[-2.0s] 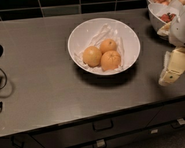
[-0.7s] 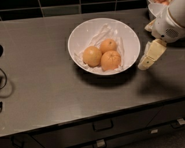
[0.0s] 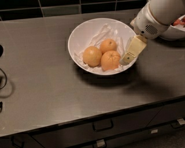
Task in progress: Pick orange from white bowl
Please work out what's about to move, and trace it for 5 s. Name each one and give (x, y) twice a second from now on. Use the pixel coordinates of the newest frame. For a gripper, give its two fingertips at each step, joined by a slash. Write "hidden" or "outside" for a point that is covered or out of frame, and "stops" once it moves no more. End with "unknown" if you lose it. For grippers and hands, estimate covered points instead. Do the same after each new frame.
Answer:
robot gripper: (122, 63)/(131, 24) (119, 63)/(130, 25) (112, 63)/(125, 27) (105, 64)/(120, 31) (104, 67)/(120, 37) (104, 68)/(120, 41) (104, 67)/(119, 42) (101, 64)/(116, 41) (99, 66)/(115, 42) (99, 69)/(114, 45) (100, 69)/(114, 47)

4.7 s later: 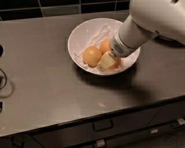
large orange: (111, 61) (111, 61) (111, 61) (111, 61) (110, 61) (110, 61) (110, 60) (110, 60) (110, 60) (110, 59) (109, 57)
robot gripper: (99, 70)/(114, 46) (100, 69)/(114, 48) (103, 67)/(114, 51) (103, 68)/(115, 52) (103, 70)/(115, 53) (102, 70)/(114, 53) (102, 70)/(114, 52) (102, 69)/(114, 52) (101, 69)/(113, 52) (101, 68)/(113, 51) (100, 66)/(113, 50)

